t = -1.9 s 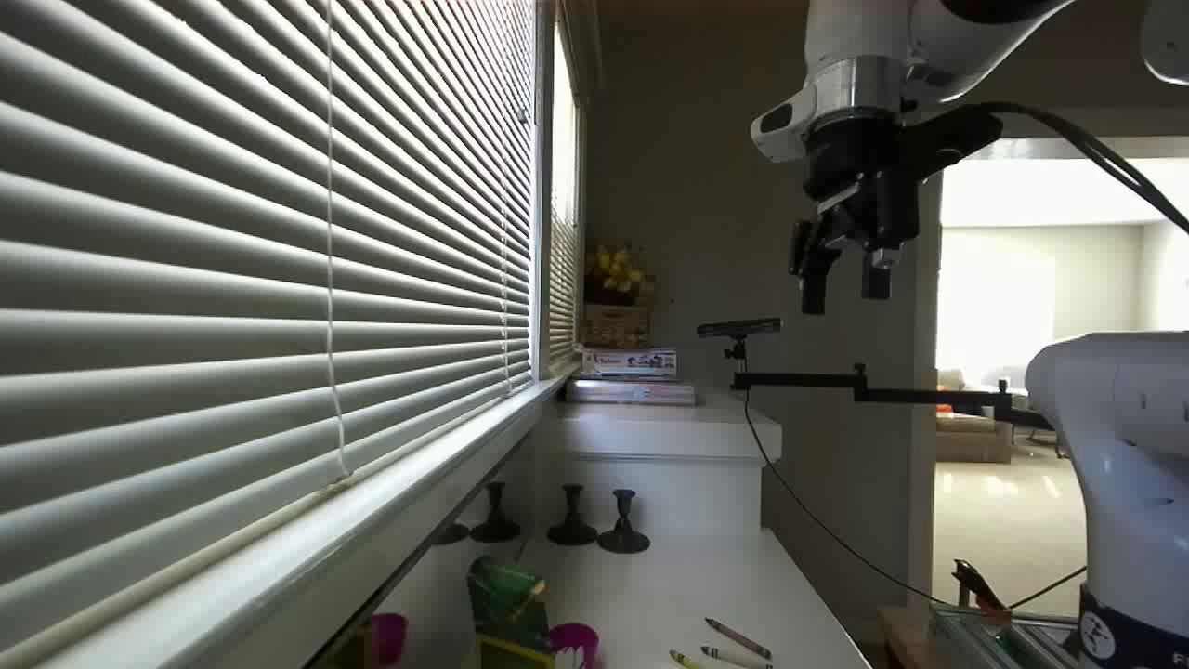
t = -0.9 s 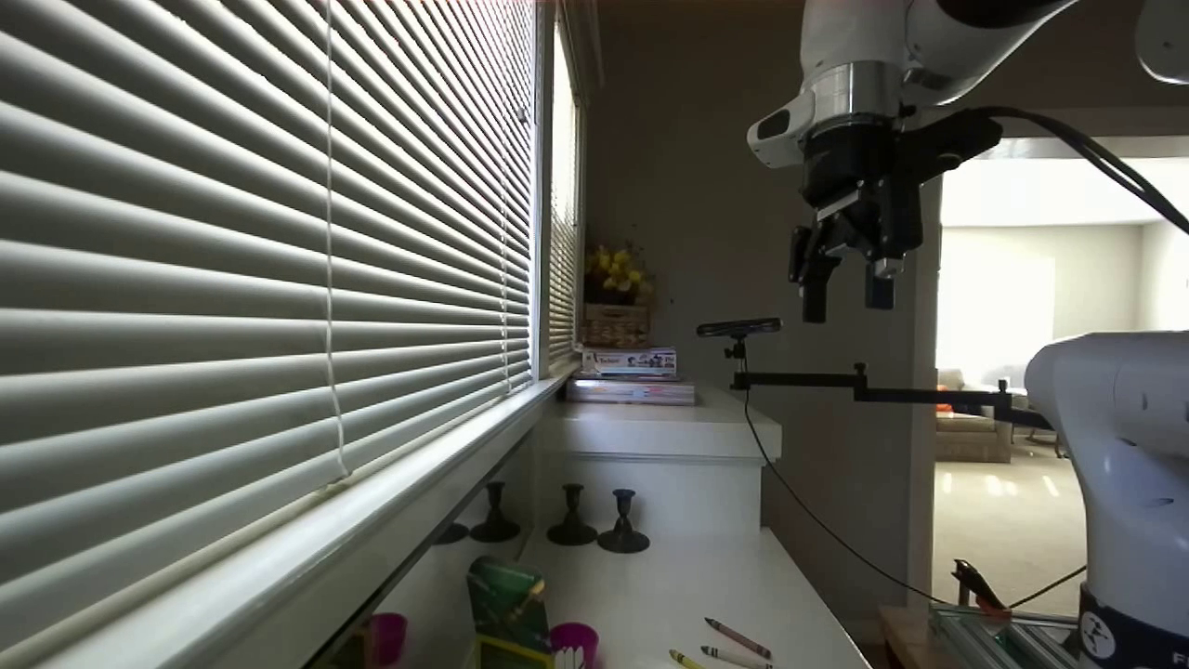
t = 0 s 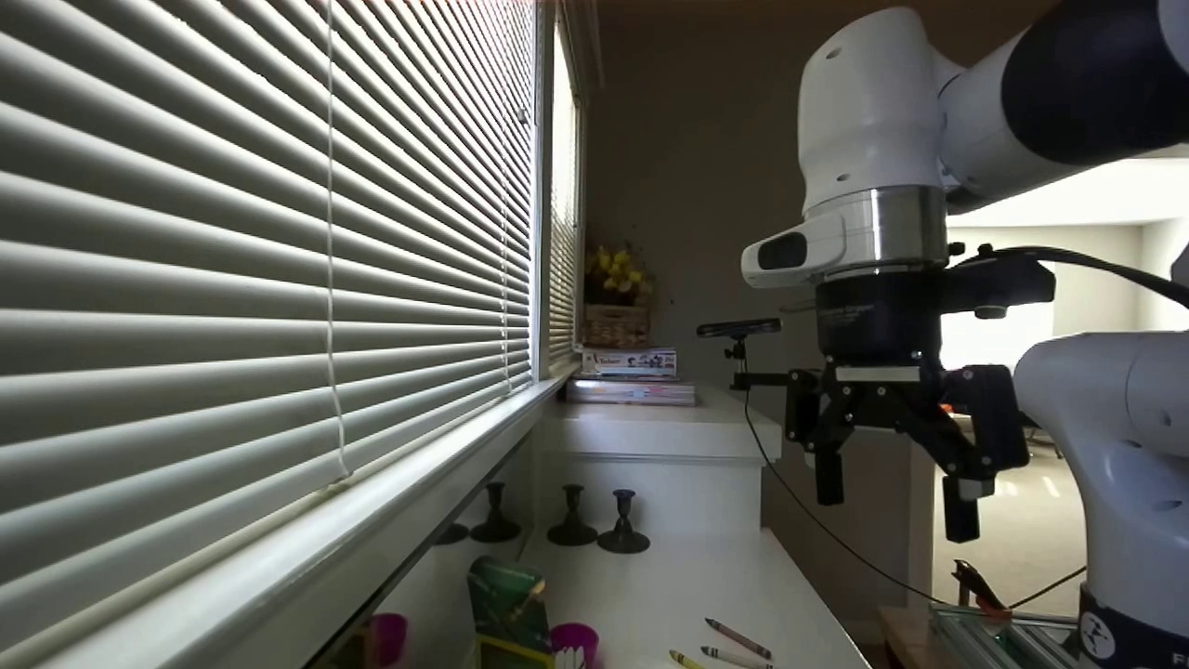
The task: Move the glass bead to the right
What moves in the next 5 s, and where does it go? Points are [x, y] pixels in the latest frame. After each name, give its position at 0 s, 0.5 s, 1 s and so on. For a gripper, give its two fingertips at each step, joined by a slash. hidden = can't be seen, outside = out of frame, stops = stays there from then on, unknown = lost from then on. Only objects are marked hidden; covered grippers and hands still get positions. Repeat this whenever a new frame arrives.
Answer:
gripper: [834, 503]/[954, 534] [839, 554]/[966, 598] outside outside outside outside outside outside outside outside outside

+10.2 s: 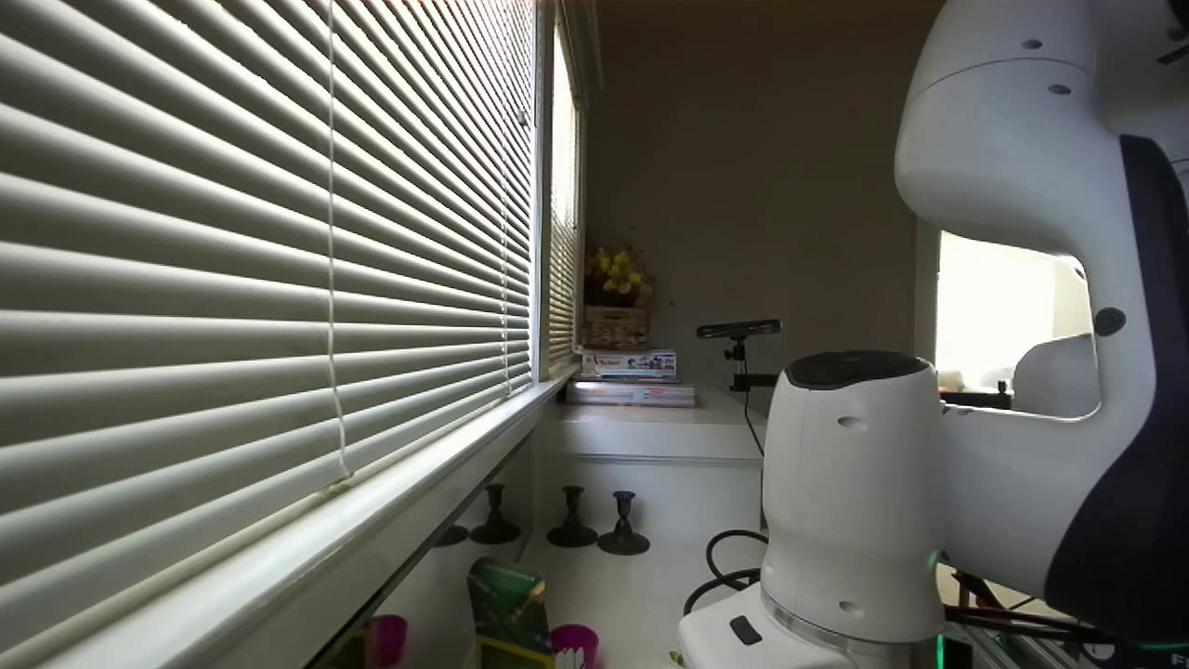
gripper: outside outside outside outside outside outside outside [653, 646]/[659, 662] [636, 626]/[640, 640] [636, 626]/[638, 639] [630, 632]/[631, 645]

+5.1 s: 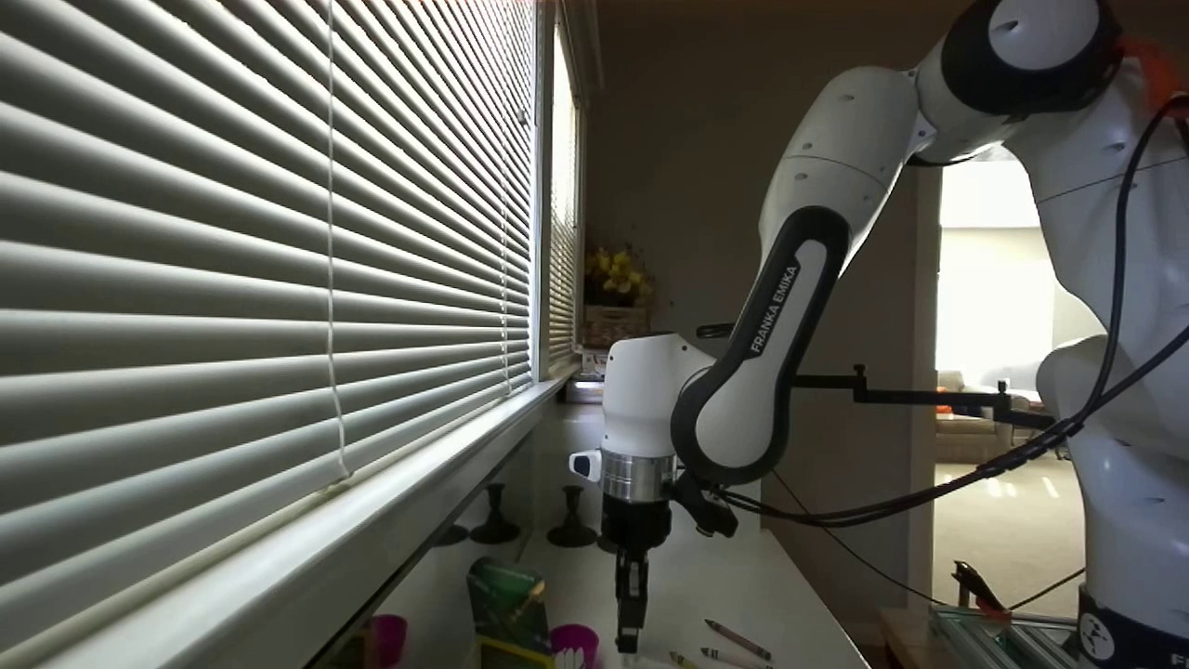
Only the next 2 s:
gripper: [628, 635]/[629, 648] [625, 640]/[626, 661] [625, 621]/outside [670, 649]/outside [701, 638]/outside

